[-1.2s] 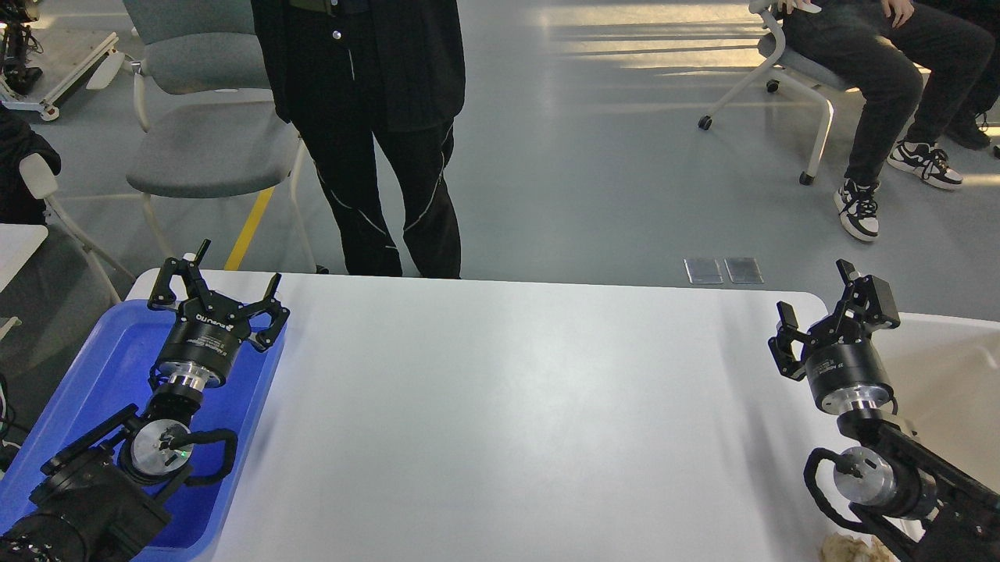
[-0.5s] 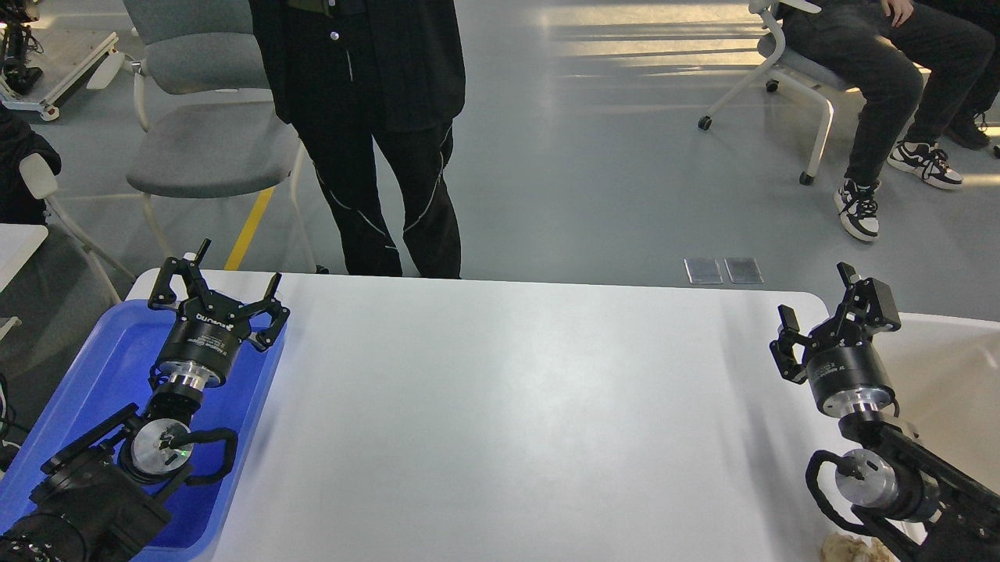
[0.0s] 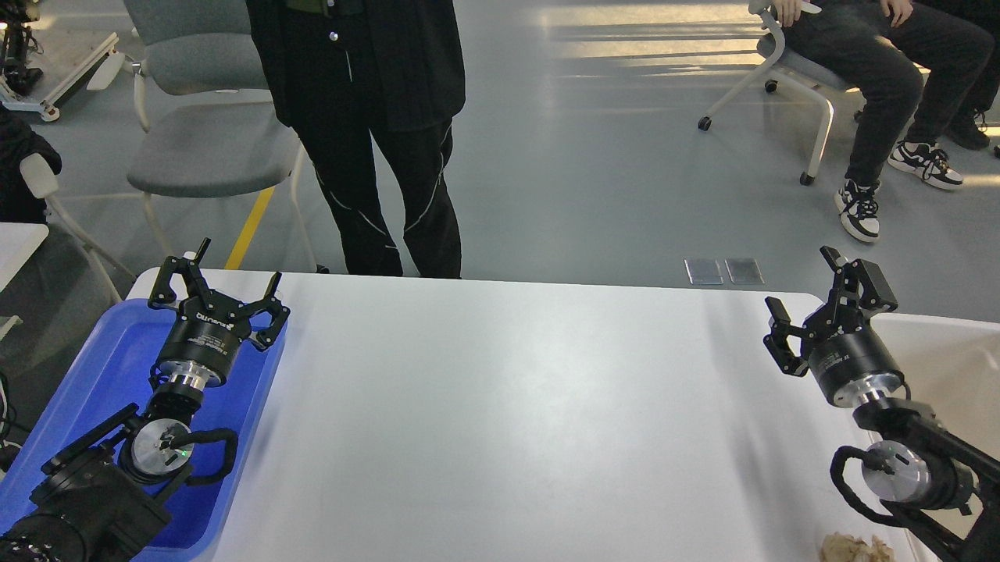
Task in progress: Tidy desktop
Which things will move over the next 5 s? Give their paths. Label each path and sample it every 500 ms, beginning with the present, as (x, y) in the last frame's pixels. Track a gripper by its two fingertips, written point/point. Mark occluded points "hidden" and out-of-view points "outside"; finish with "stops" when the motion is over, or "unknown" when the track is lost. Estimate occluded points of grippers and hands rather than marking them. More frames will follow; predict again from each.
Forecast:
crumpled brown paper: (856, 553) (856, 553) (856, 553) (856, 553) (856, 553) (856, 553) (856, 553) (856, 553) (853, 552) (861, 539) (904, 480)
robot's right gripper: (837, 247)/(785, 291) (802, 268)/(777, 320) (796, 283)/(799, 335) (800, 294)/(820, 338) (797, 381)/(843, 397) (829, 491)/(884, 484) (832, 537)/(887, 526) (825, 560)/(879, 545) (821, 549)/(839, 543) (827, 533)/(827, 533) (870, 476)/(870, 476)

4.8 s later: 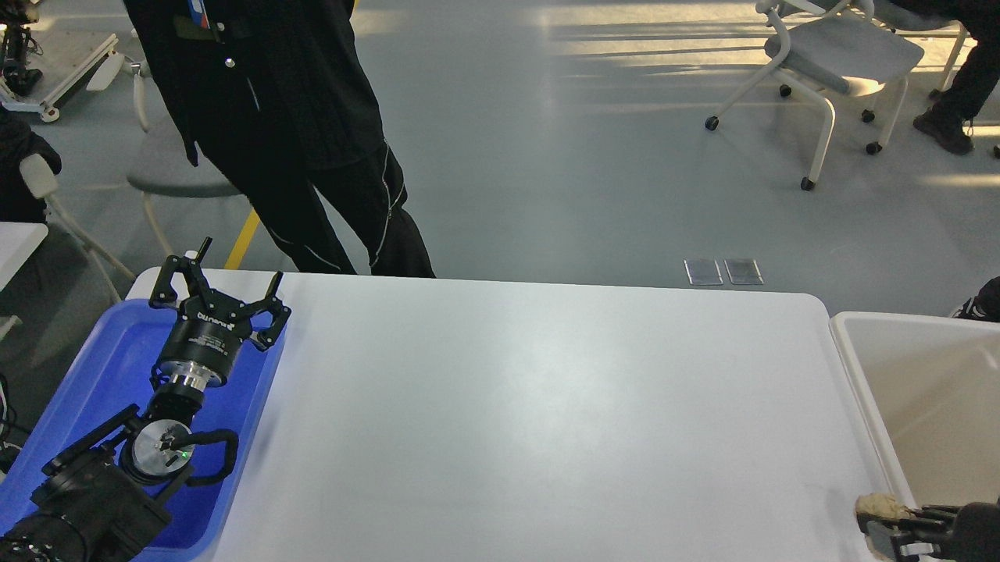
crumpled brown paper: (883, 518) (940, 416) (967, 365) (966, 365) (975, 361) (993, 354) (983, 393) (963, 436) (969, 441) (972, 417) hidden
robot's right gripper: (853, 507)/(853, 507) (900, 404)/(900, 404) (926, 345)/(926, 345) (925, 345)/(925, 345) (927, 345)/(927, 345) outside (972, 373)/(972, 373) (969, 407)/(969, 407) (989, 417)/(989, 417) (989, 369)/outside (969, 335)/(974, 393)

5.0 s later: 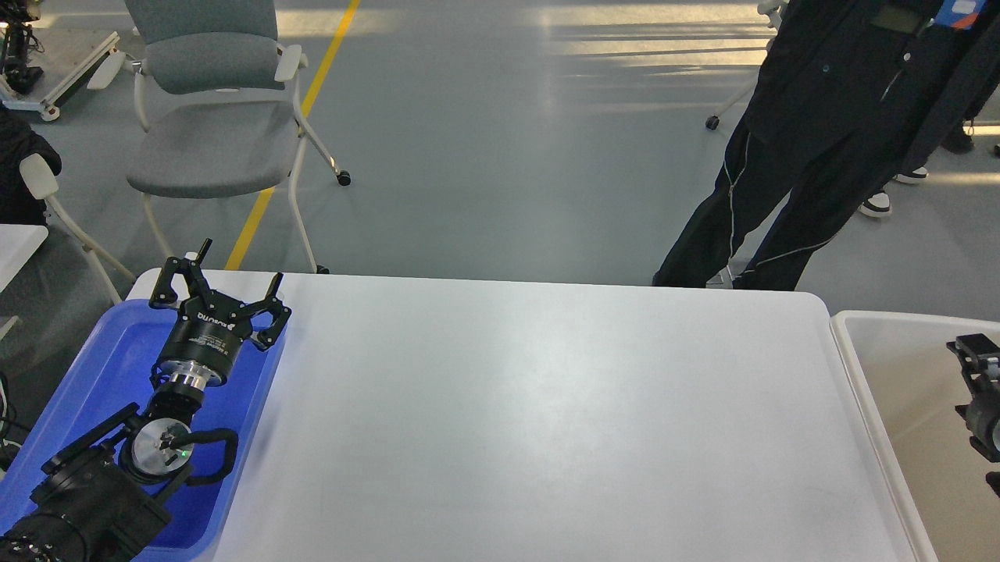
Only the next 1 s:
robot's right gripper: (968, 336)/(975, 394) (880, 281)/(845, 333) (850, 237)/(802, 281)

